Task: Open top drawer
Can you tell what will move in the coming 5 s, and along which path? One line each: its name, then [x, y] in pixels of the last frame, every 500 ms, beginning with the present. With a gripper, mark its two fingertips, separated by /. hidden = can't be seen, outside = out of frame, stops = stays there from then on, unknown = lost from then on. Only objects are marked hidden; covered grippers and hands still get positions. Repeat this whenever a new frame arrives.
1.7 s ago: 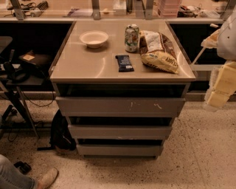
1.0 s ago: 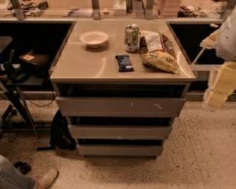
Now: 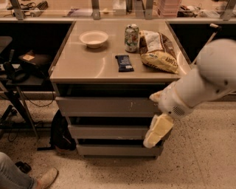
robot gripper with yellow fingers: [150, 97]/[146, 145] [142, 103]/[133, 147] [139, 100]/[127, 141] [140, 93]/[126, 131] [141, 86]/[124, 122] [133, 86]/[117, 120] [126, 87]/[109, 118] [124, 90]/[110, 122] [125, 93]/[112, 123] [124, 94]/[114, 121] [124, 98]/[117, 115]

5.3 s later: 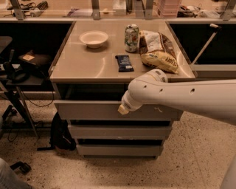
gray drawer: [120, 98] [120, 98] [120, 99] [120, 101] [120, 102] [120, 103] [120, 106] [120, 107] [119, 110] [120, 112] [120, 113]
robot gripper with yellow fingers: [124, 100]/[120, 110] [124, 100]/[120, 110] [122, 102]/[119, 112] [120, 105]/[117, 114] [119, 106]/[116, 115] [119, 107]/[116, 116] [118, 111]/[115, 120] [118, 114]/[115, 122] [118, 117]/[114, 126] [118, 120]/[115, 129] [118, 122]/[115, 131]

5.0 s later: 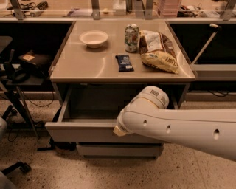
gray drawer: [120, 113] [120, 114] [121, 114] [121, 116] [121, 117] [121, 117] [121, 118] [121, 120] stops
robot gripper with yellow fingers: [118, 122]/[115, 131] [119, 124]/[116, 133] [119, 123]/[116, 133] [119, 127]/[116, 136] [119, 128]/[116, 137] [119, 128]/[116, 137] [119, 129]/[116, 138] [120, 132]/[117, 142] stops

